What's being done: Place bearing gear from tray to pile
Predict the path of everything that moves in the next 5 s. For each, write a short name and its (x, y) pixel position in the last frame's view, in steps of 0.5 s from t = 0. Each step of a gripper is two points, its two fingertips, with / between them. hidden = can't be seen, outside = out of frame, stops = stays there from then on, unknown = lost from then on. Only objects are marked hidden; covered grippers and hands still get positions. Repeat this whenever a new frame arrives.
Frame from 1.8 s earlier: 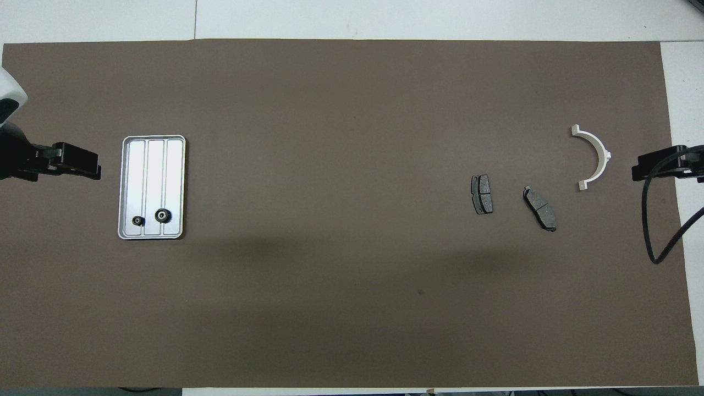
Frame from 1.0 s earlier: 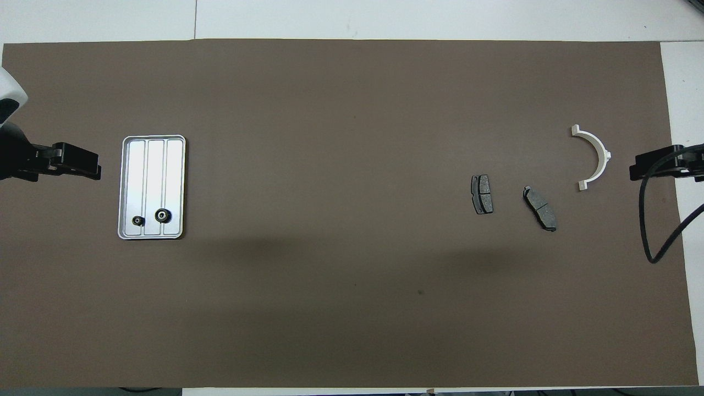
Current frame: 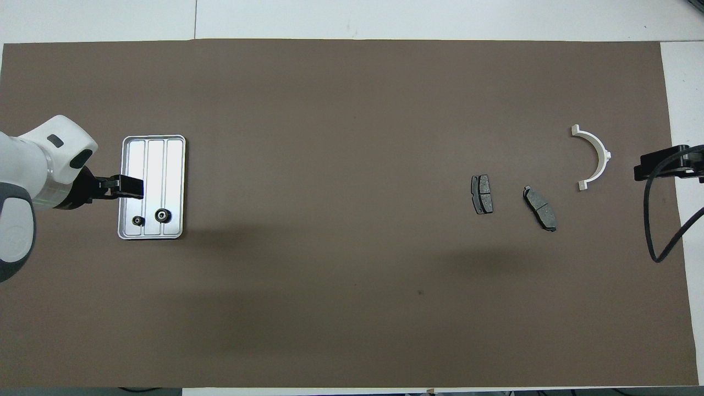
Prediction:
larger black bearing gear: (163, 216) (163, 216) (163, 216) (163, 216) (163, 216) (163, 216) (163, 216) (163, 216) (163, 213) (173, 198) (229, 176)
robot's left gripper: (137, 191)/(90, 196) (150, 201)/(115, 207) (162, 202)/(132, 208) (164, 204)/(140, 208) (167, 208)/(142, 212) (169, 210)/(143, 214) (169, 212)/(145, 216) (171, 213)/(147, 217) (167, 214)/(153, 216) (168, 196)/(154, 199) (226, 176)/(212, 182)

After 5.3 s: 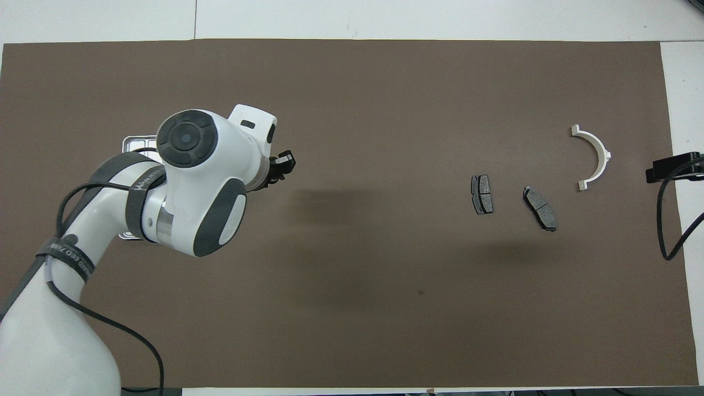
larger black bearing gear: (280, 173) hidden hidden hidden hidden hidden (371, 191) (371, 191) hidden (371, 191) hidden
robot's left gripper: (279, 173)/(265, 180) (355, 175)/(342, 182) (376, 185)/(364, 192) (377, 188)/(365, 195) (383, 185)/(358, 200) (363, 168)/(329, 190) (292, 175)/(252, 192) (212, 194)/(169, 202) (159, 201)/(124, 201) (148, 207)/(119, 207) (142, 215)/(114, 217)
robot's right gripper: outside/(653, 175) (697, 168)/(642, 170) (694, 172)/(639, 176) (694, 174)/(639, 179) (686, 170)/(632, 175) (652, 156)/(602, 160) (564, 123)/(515, 126) (458, 141)/(412, 137) (401, 161)/(356, 159) (400, 184)/(359, 187) (405, 201)/(365, 204)

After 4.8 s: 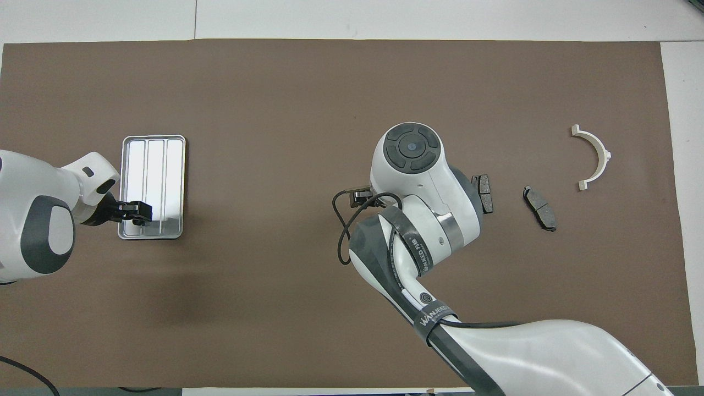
robot's left gripper: (145, 214)/(117, 215) (143, 219)/(115, 221) (144, 221)/(119, 222) (144, 220)/(120, 222) (144, 220)/(124, 222) (145, 222)/(125, 224) (145, 222)/(125, 224) (146, 222)/(126, 224) (142, 222)/(129, 223) (141, 214)/(131, 215) (194, 188)/(184, 191)
robot's right gripper: (408, 199)/(367, 203) (398, 196)/(358, 200) (395, 189)/(357, 192) (390, 189)/(352, 192) (388, 189)/(351, 192) (378, 190)/(359, 191) (380, 184)/(366, 185) (456, 130)/(441, 131) (554, 111)/(539, 115) (556, 127)/(542, 131) (549, 144)/(536, 148)

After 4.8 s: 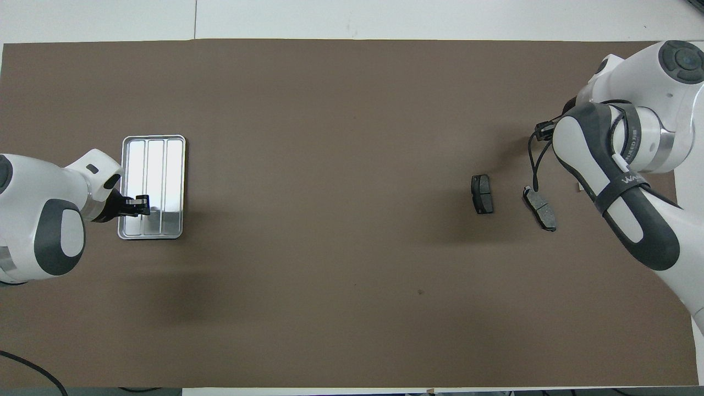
smaller black bearing gear: (141, 208) hidden hidden hidden hidden hidden hidden (336, 181) hidden hidden hidden
robot's left gripper: (166, 194)/(156, 196) (243, 177)/(234, 181) (328, 172)/(319, 176) (340, 181)/(331, 186) (340, 181)/(331, 185) (341, 180)/(331, 185) (342, 168)/(309, 186) (259, 145)/(218, 168) (162, 159)/(111, 180) (114, 186)/(58, 206) (106, 200)/(51, 219)
robot's right gripper: (549, 140)/(536, 144) (550, 147)/(537, 151) (562, 142)/(533, 150) (575, 126)/(540, 137) (558, 121)/(521, 131) (560, 122)/(522, 131) (558, 122)/(521, 132) (490, 138)/(451, 140) (391, 171)/(354, 171) (355, 170)/(319, 171) (354, 173)/(319, 175)

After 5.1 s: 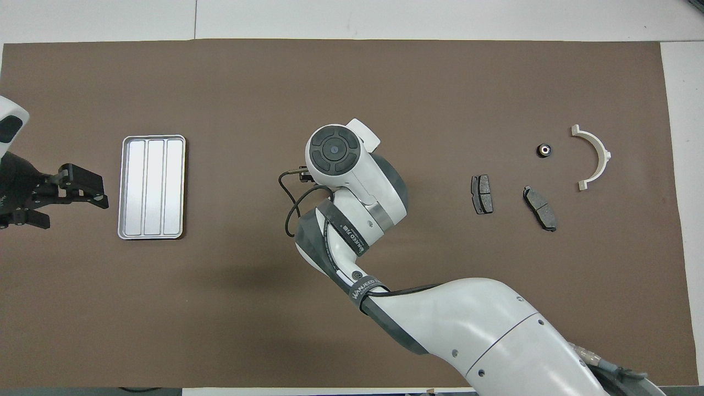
robot's left gripper: (100, 201)/(44, 221) (98, 193)/(43, 211) (95, 185)/(40, 201) (101, 183)/(47, 198) (106, 188)/(51, 200) (95, 187)/(37, 196) stops
robot's right gripper: (354, 174)/(319, 176) (356, 182)/(323, 184) (342, 182)/(333, 182) (405, 145)/(395, 147) (515, 120)/(505, 123) (517, 131)/(508, 135) (516, 151)/(507, 154) (520, 158)/(511, 161) (520, 158)/(509, 163) (536, 144)/(501, 156) (568, 125)/(526, 137)

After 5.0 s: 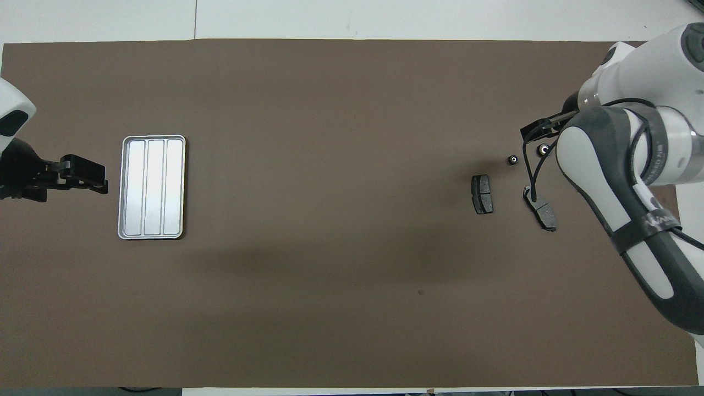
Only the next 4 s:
robot's right gripper: (572, 125)/(529, 137) (645, 136)/(589, 150) (674, 160)/(614, 171) (685, 170)/(625, 179) (689, 178)/(629, 186) stops

